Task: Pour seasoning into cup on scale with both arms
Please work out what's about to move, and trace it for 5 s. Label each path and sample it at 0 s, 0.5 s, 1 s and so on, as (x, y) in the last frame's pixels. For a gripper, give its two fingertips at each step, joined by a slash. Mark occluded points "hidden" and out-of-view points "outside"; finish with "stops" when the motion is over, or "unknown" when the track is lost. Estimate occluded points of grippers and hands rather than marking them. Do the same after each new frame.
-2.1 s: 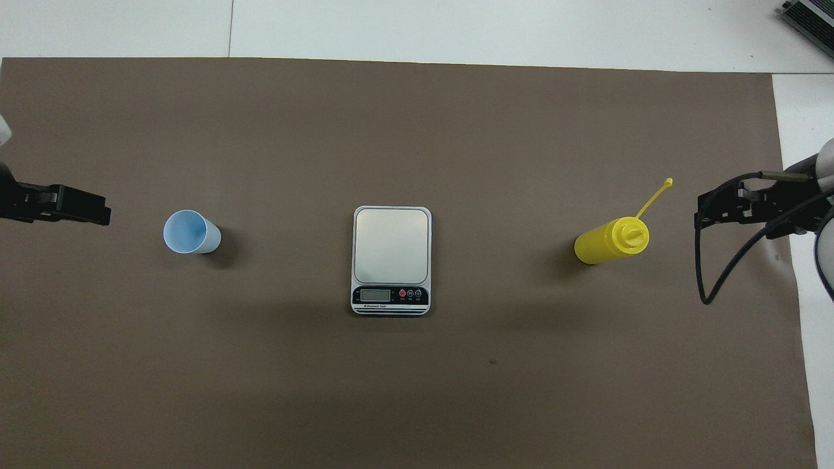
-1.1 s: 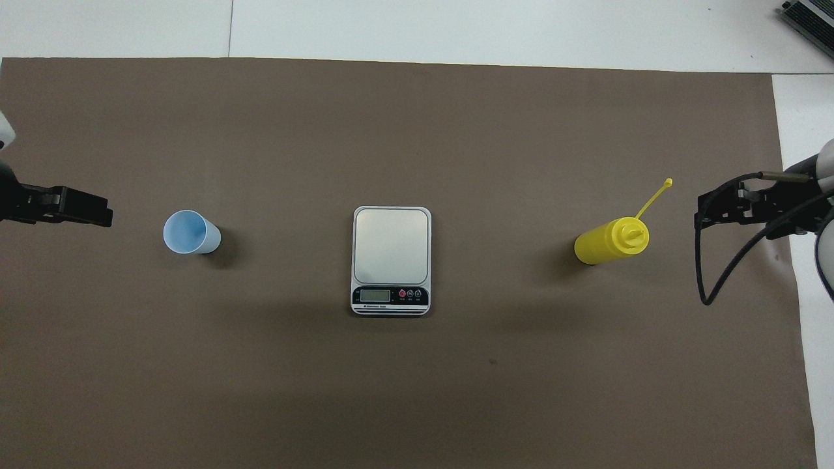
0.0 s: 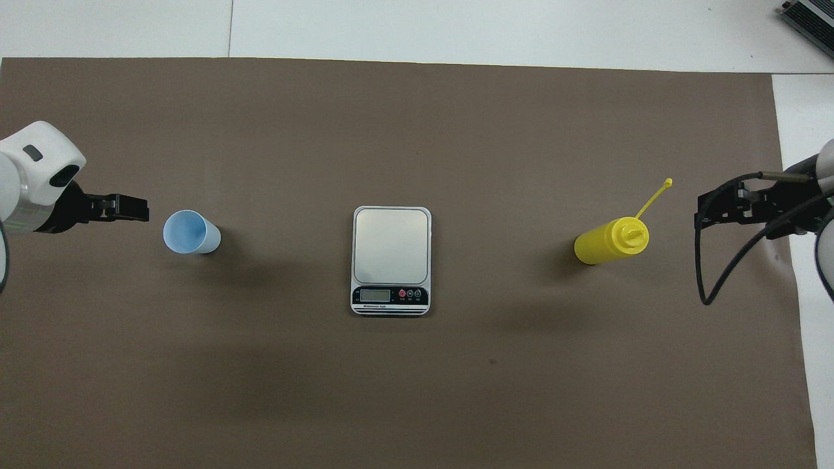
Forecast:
blue plastic cup: (192, 233) (192, 233) (192, 233) (192, 233) (191, 233) (182, 216) (197, 191) (273, 200) (343, 210) (379, 213) (390, 217)
robot's left gripper: (141, 212)/(84, 214) (168, 214)/(119, 224) (180, 224)/(133, 238) (187, 230)/(141, 244) (184, 234)/(161, 241) (168, 228)/(166, 228) (172, 193)/(170, 193) (261, 205)/(259, 205) (325, 212)/(323, 212) (365, 214)/(364, 214) (372, 222)/(371, 222)

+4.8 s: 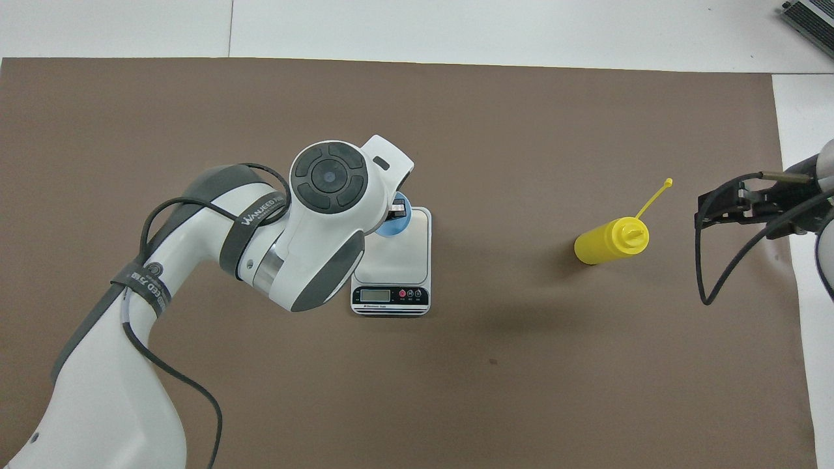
robot's left gripper: (368, 216)/(366, 216) (374, 225)/(372, 225) (375, 224)/(372, 225) (378, 212)/(344, 217) (322, 189)/(265, 196) (225, 182)/(163, 184) (130, 199)/(62, 194) (132, 206)/(64, 201) (111, 215)/(40, 206) (96, 217)/(24, 209) (95, 216)/(23, 209)
robot's right gripper: (768, 230)/(700, 221) (768, 230)/(700, 221) (768, 230)/(700, 221) (768, 230)/(700, 221) (768, 230)/(700, 221) (768, 230)/(700, 221) (769, 230)/(702, 221) (788, 225)/(722, 205) (796, 172)/(738, 142) (733, 167)/(690, 132) (669, 217)/(639, 177)

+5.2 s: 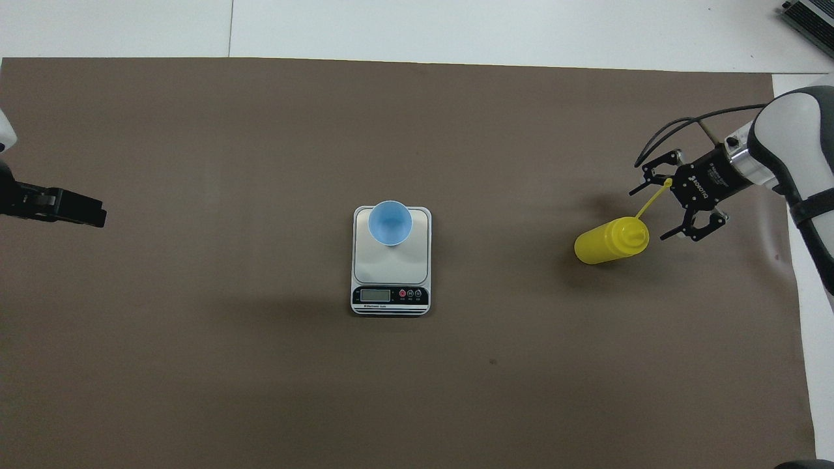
yellow squeeze bottle: (612, 241) (612, 241) (612, 241) (606, 237) (588, 198) (550, 179) (525, 165) (501, 155) (472, 155) (460, 163) (466, 156)
robot's right gripper: (659, 235)/(631, 195) (630, 250)/(611, 206) (615, 268)/(598, 223) (603, 255)/(594, 224) (579, 217)/(577, 187) (554, 200)/(551, 173) (537, 178)/(532, 150) (520, 158)/(510, 132) (466, 170)/(453, 146) (461, 180)/(445, 157) (474, 165)/(455, 144)

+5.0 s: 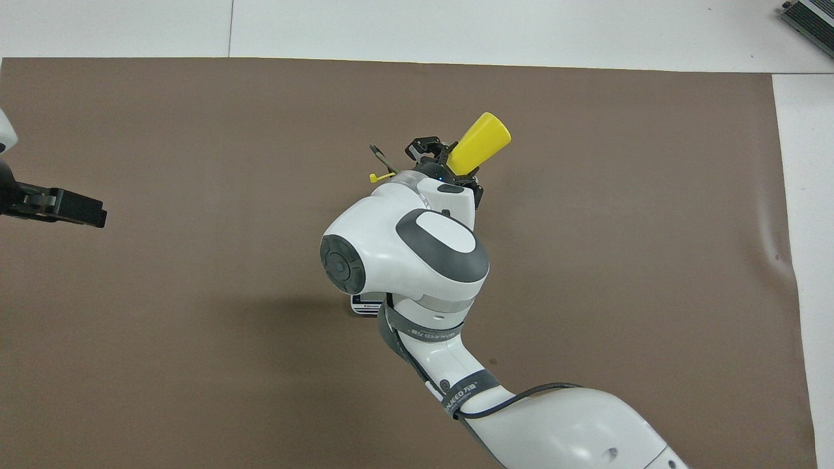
yellow squeeze bottle: (467, 156) (456, 150) (457, 148) (483, 144) (521, 147) (539, 170) (579, 192) (590, 207) (606, 207) (615, 205) (618, 206)
robot's right gripper: (474, 166)/(455, 145) (465, 160)/(443, 141) (464, 156)/(440, 138) (488, 149)/(469, 125) (523, 168)/(520, 138) (550, 188)/(552, 161) (578, 212)/(580, 186) (585, 225)/(586, 195) (608, 226)/(613, 179) (669, 220)/(669, 168) (702, 231)/(685, 175)

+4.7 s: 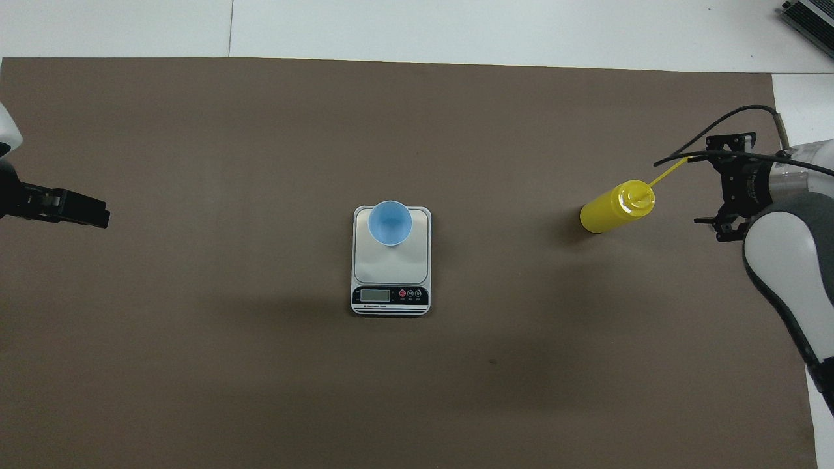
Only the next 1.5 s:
robot's right gripper: (699, 216)/(693, 161) (689, 238)/(653, 192) (663, 239)/(608, 218) (735, 203)/(668, 192)

